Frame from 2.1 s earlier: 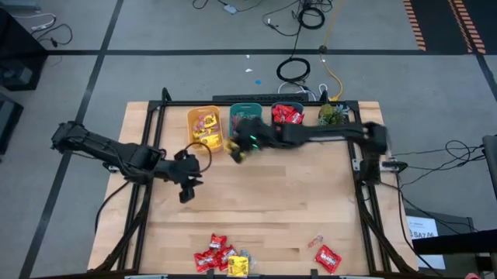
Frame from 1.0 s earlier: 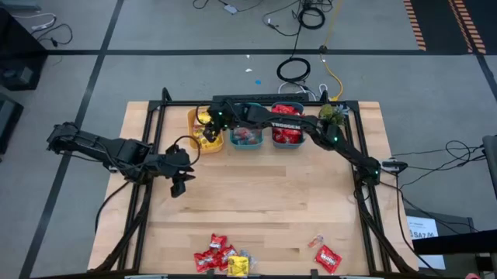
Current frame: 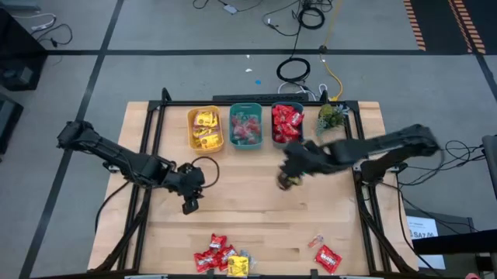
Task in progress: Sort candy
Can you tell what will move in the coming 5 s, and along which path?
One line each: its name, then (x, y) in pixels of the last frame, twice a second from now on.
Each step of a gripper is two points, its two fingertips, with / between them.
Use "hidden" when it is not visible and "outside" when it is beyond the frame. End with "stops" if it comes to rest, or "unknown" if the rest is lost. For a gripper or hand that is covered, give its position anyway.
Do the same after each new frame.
red Skittles packet: (217, 243) (217, 243) (217, 243) (217, 243) (217, 243) (217, 243) hidden hidden hidden (225, 231) (240, 213)
robot's left gripper: (202, 190)/(203, 197) (214, 188)/(215, 195) (216, 185)/(218, 191) (216, 185)/(218, 191) (215, 185)/(219, 193) (219, 208)/(220, 219) (222, 233)/(220, 244) (225, 233)/(223, 244) (223, 235)/(223, 236) (228, 228)/(228, 230) (233, 226)/(233, 227)
robot's right gripper: (278, 164)/(282, 160) (290, 193)/(294, 189) (292, 210)/(296, 206) (292, 213)/(296, 209) (292, 213)/(296, 210) (290, 221)/(294, 217) (292, 227)/(295, 222) (295, 232)/(298, 227) stops

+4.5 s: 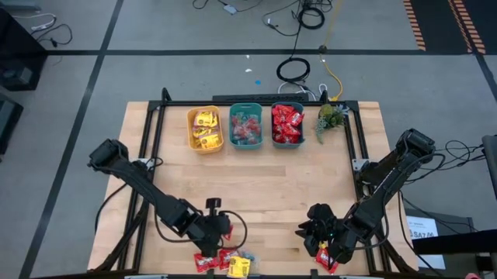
red Skittles packet: (225, 231) (240, 213) (256, 185) (276, 131) (285, 115) stops
robot's left gripper: (228, 228)/(228, 230) (233, 226)/(233, 227) (257, 186)/(257, 187) (278, 125)/(279, 126) (289, 112)/(290, 115) (287, 107)/(290, 114) (282, 115)/(284, 122) (253, 151)/(256, 159) (214, 212)/(218, 219) (205, 249)/(209, 256) (201, 257)/(205, 264)
robot's right gripper: (296, 231)/(299, 226) (296, 231)/(299, 226) (294, 228)/(297, 223) (292, 221)/(295, 217) (290, 217)/(294, 214) (290, 217)/(294, 214) (290, 216)/(294, 214) (291, 220)/(294, 216) (292, 227)/(295, 222) (293, 230)/(295, 224) (294, 232)/(297, 226)

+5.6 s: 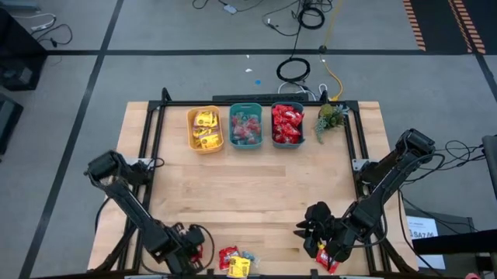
red Skittles packet: (196, 253) (207, 214) (249, 155) (271, 125) (277, 125) (281, 125) stops
robot's left gripper: (196, 252)/(196, 252) (204, 216)/(205, 217) (251, 147)/(251, 148) (276, 121)/(276, 122) (285, 115)/(286, 120) (284, 115)/(286, 121) (276, 127)/(277, 133) (252, 152)/(255, 159) (225, 174)/(229, 179) (219, 188)/(223, 194) (215, 192)/(216, 199)
robot's right gripper: (294, 231)/(297, 226) (295, 231)/(297, 225) (293, 223)/(296, 218) (291, 217)/(295, 213) (291, 217)/(295, 213) (291, 216)/(295, 213) (304, 227)/(309, 224) (316, 236)/(321, 232) (333, 250)/(340, 246) (326, 260)/(333, 256) (329, 256)/(332, 254)

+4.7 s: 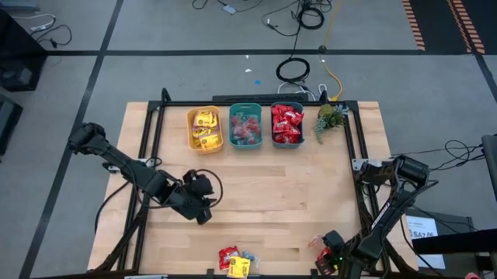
red Skittles packet: (328, 259) (331, 258) (337, 240) (321, 190) (292, 135) (293, 130) (293, 124) (294, 120) stops
robot's left gripper: (215, 193)/(217, 200) (216, 192)/(216, 200) (218, 188)/(219, 196) (220, 173)/(221, 180) (210, 155)/(211, 161) (207, 152)/(207, 159) stops
robot's right gripper: (328, 258)/(333, 255) (330, 256)/(332, 254) (347, 234)/(347, 234) (325, 186)/(325, 186) (297, 127)/(297, 127) (289, 116)/(292, 114) (290, 123)/(299, 118) (299, 133)/(308, 128) (308, 183)/(318, 181) (310, 232)/(321, 232) (311, 239)/(321, 238)

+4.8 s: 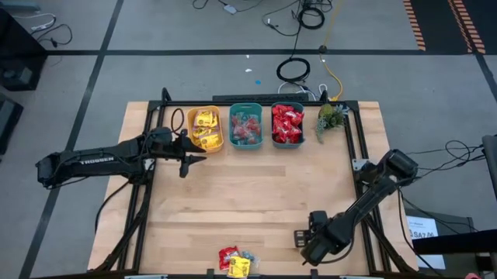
robot's left gripper: (206, 152)/(207, 158) (206, 152)/(207, 158) (206, 151)/(207, 158) (206, 151)/(207, 158) (206, 150)/(207, 157) (206, 150)/(207, 157) (206, 150)/(207, 156) (205, 138)/(207, 144) (199, 130)/(203, 136) (202, 144)/(204, 151) (223, 172)/(223, 180)
robot's right gripper: (310, 240)/(321, 240) (310, 243)/(320, 242) (321, 244)/(322, 243) (313, 194)/(313, 194) (262, 127)/(262, 127) (247, 109)/(250, 107) (243, 107)/(251, 100) (256, 120)/(265, 112) (263, 138)/(272, 129) (278, 167)/(287, 159) (302, 187)/(309, 181)

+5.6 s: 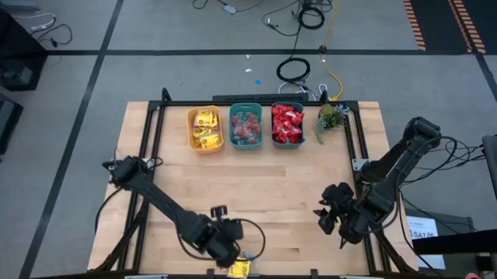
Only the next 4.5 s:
red Skittles packet: (228, 257) hidden hidden hidden hidden (272, 111) (279, 114) (283, 116) stops
robot's left gripper: (234, 228)/(235, 238) (228, 249)/(230, 258) (225, 245)/(226, 249) (225, 217)/(225, 218) (259, 167)/(259, 168) (274, 108)/(274, 108) (285, 106)/(286, 108) (285, 105)/(287, 110) (271, 102)/(275, 108) (247, 146)/(251, 152)
robot's right gripper: (314, 210)/(319, 202) (315, 214)/(320, 206) (315, 214)/(320, 206) (315, 213)/(320, 205) (311, 209)/(316, 201) (307, 192)/(314, 187) (305, 188)/(312, 184) (305, 187)/(312, 185) (305, 188)/(313, 184) (307, 193)/(314, 188)

